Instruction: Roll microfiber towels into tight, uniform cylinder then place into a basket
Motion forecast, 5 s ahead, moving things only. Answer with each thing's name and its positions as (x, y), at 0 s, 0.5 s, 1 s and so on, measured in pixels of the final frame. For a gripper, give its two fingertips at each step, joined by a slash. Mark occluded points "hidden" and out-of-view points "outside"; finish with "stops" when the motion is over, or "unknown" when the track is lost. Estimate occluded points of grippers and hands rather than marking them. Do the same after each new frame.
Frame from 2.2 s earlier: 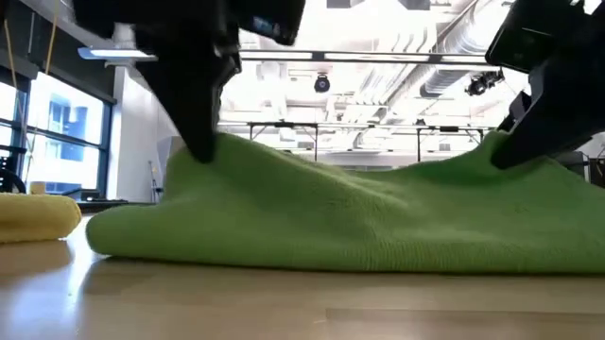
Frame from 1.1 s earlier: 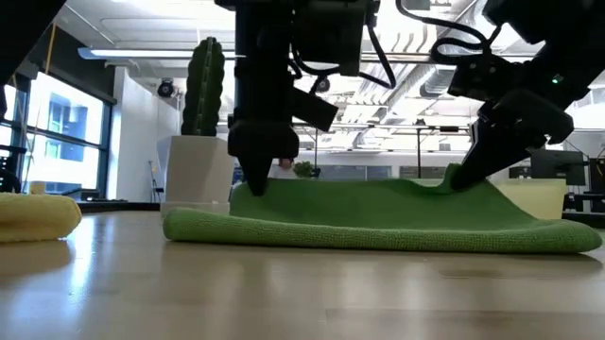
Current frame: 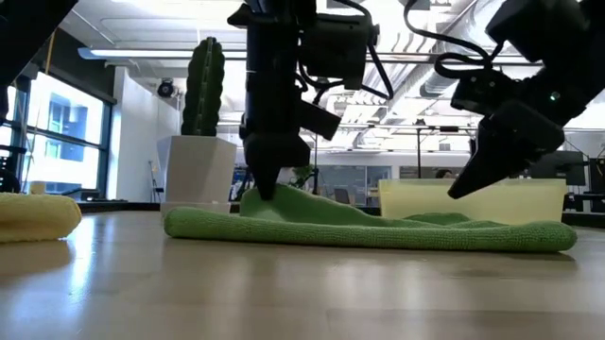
robot's left gripper: (268, 186)/(268, 186) (272, 189)/(273, 193) (275, 189)/(277, 194) (276, 191)/(276, 193) (281, 185)/(281, 185) (288, 176)/(288, 176) (287, 170)/(290, 177) (293, 188)/(298, 191) (273, 202)/(278, 206) (264, 201)/(259, 208) (316, 185)/(312, 192)
robot's right gripper: (449, 194)/(448, 193) (447, 209)/(445, 206) (447, 220)/(444, 214) (449, 218)/(448, 217) (452, 207)/(452, 207) (451, 197)/(451, 197) (453, 196)/(449, 190) (470, 203)/(461, 198) (482, 224)/(471, 217) (495, 222)/(479, 221) (494, 206)/(474, 202)

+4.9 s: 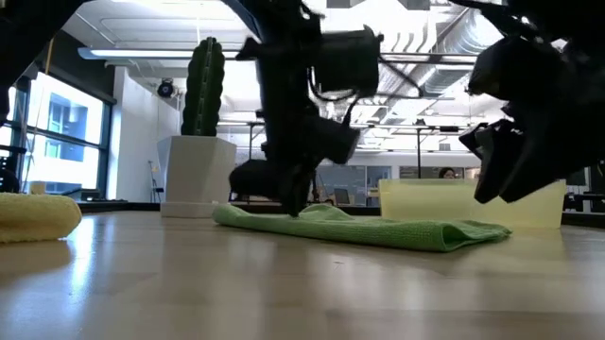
green microfiber towel: (364, 228) (350, 227) (332, 227) (313, 227) stops
robot's left gripper: (304, 195)/(298, 202) (376, 191)/(384, 192) (309, 229)/(311, 234) (224, 218)/(211, 222) (230, 155)/(226, 155) (189, 174)/(169, 178) (149, 84)/(143, 85) (230, 89)/(225, 79) (236, 176)/(221, 175) (224, 204)/(198, 211) (218, 231)/(192, 238)
robot's right gripper: (500, 198)/(478, 198) (470, 213)/(453, 204) (494, 225)/(473, 221) (458, 183)/(438, 179) (432, 168)/(414, 161) (429, 187)/(407, 178) (405, 168)/(388, 161) (408, 181)/(393, 174) (433, 182)/(408, 178) (450, 211)/(414, 201) (450, 219)/(411, 206)

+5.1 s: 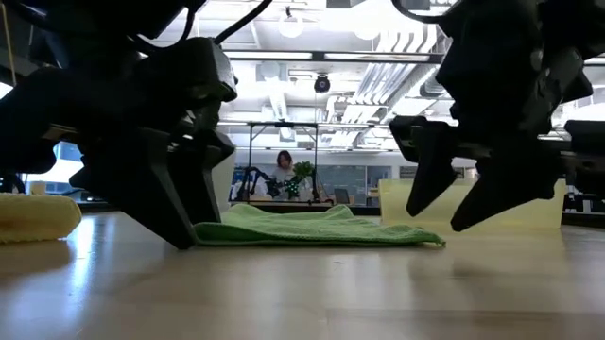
green microfiber towel: (310, 228) (310, 228) (306, 226) (300, 220) (298, 219) (296, 221) stops
robot's left gripper: (219, 230)/(195, 238) (223, 229)/(203, 236) (217, 224)/(216, 225) (215, 180)/(215, 179) (220, 180)/(221, 179) (211, 193)/(212, 192) (210, 209)/(210, 209) (210, 209)/(211, 209) (209, 210)/(210, 209) (203, 181)/(206, 179) (233, 166)/(224, 167)
robot's right gripper: (450, 225)/(411, 212) (435, 258)/(405, 246) (418, 254)/(416, 253) (412, 227)/(411, 227) (387, 204)/(387, 204) (380, 215)/(379, 215) (401, 201)/(394, 203) (383, 204)/(369, 199) (408, 239)/(386, 230) (413, 242)/(392, 235) (413, 243)/(393, 236)

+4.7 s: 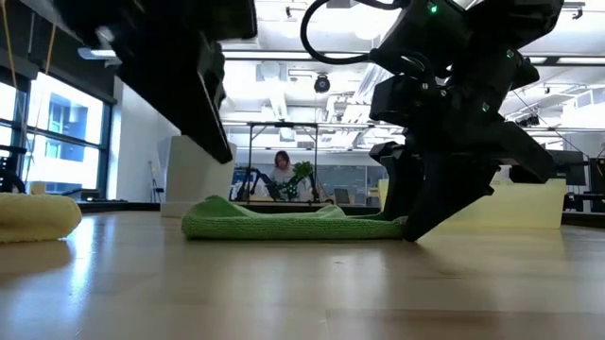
robot's left gripper: (233, 145)/(229, 137) (222, 201)/(212, 211) (200, 222)/(197, 230) (196, 227)/(196, 227) (193, 198)/(193, 198) (197, 204)/(200, 203) (199, 221)/(200, 221) (178, 228)/(179, 227) (179, 229)/(180, 229) (183, 229)/(184, 228) (188, 226)/(189, 225)
robot's right gripper: (413, 243)/(393, 236) (413, 243)/(393, 236) (408, 241)/(389, 234) (399, 237)/(397, 237) (423, 216)/(423, 217) (401, 240)/(401, 240) (402, 236)/(401, 238) (423, 176)/(405, 183) (421, 183)/(393, 174) (390, 226)/(363, 206) (398, 230)/(397, 230)

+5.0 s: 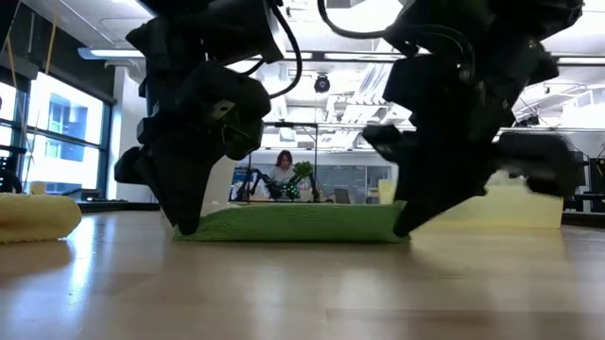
robot's left gripper: (186, 227)/(187, 226) (191, 198)/(192, 197) (206, 194)/(207, 193) (182, 213)/(186, 212) (190, 160)/(189, 152) (210, 135)/(198, 128) (229, 89)/(215, 86) (223, 162)/(212, 165) (198, 197)/(194, 196) (183, 210)/(183, 210) (193, 219)/(193, 219)
robot's right gripper: (394, 229)/(392, 228) (420, 212)/(420, 212) (399, 237)/(399, 237) (398, 248)/(398, 248) (399, 249)/(399, 249) stops

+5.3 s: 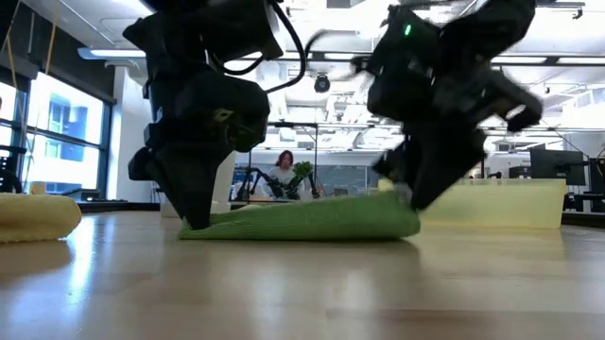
green microfiber towel: (304, 221) (306, 219) (309, 218) (314, 219) (321, 219) (328, 220) (338, 221) (349, 223) (353, 225) stops
robot's left gripper: (198, 228)/(198, 228) (200, 229)/(200, 229) (205, 228)/(205, 228) (208, 228)/(208, 228) (236, 219)/(236, 219) (224, 206)/(227, 202) (208, 155)/(205, 150) (265, 107)/(259, 99) (283, 184)/(269, 201) (284, 180)/(277, 198) (287, 170)/(282, 183)
robot's right gripper: (417, 210)/(407, 214) (433, 191)/(399, 177) (417, 157)/(390, 146) (402, 231)/(369, 208) (407, 238)/(394, 230) (418, 244)/(418, 244) (445, 237)/(445, 237) (438, 232)/(438, 232) stops

